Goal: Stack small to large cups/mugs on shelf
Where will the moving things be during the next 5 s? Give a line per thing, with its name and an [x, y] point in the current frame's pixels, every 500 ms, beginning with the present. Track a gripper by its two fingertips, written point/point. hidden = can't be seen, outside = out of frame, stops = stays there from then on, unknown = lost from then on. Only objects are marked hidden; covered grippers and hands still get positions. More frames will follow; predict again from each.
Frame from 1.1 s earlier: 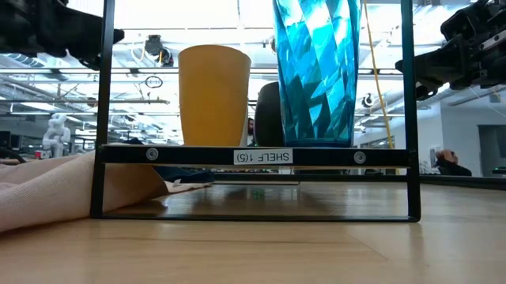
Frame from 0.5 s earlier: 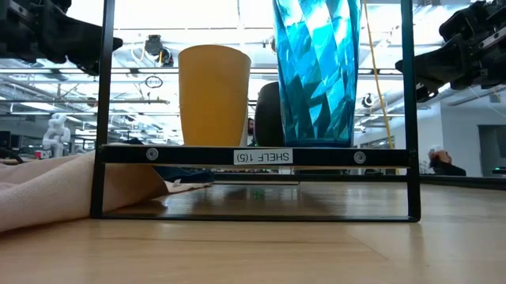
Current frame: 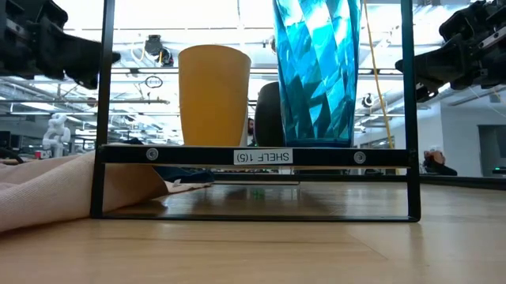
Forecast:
robot's left gripper: [120, 57]/[109, 49] [119, 62]/[108, 54] [119, 63]/[109, 55] [119, 64]/[109, 55] [118, 62]/[111, 57] [112, 59]/[111, 58] [114, 60]/[113, 59] [114, 60]/[113, 59] [115, 58]/[114, 57] [115, 54]/[114, 53] [116, 53]/[115, 53]

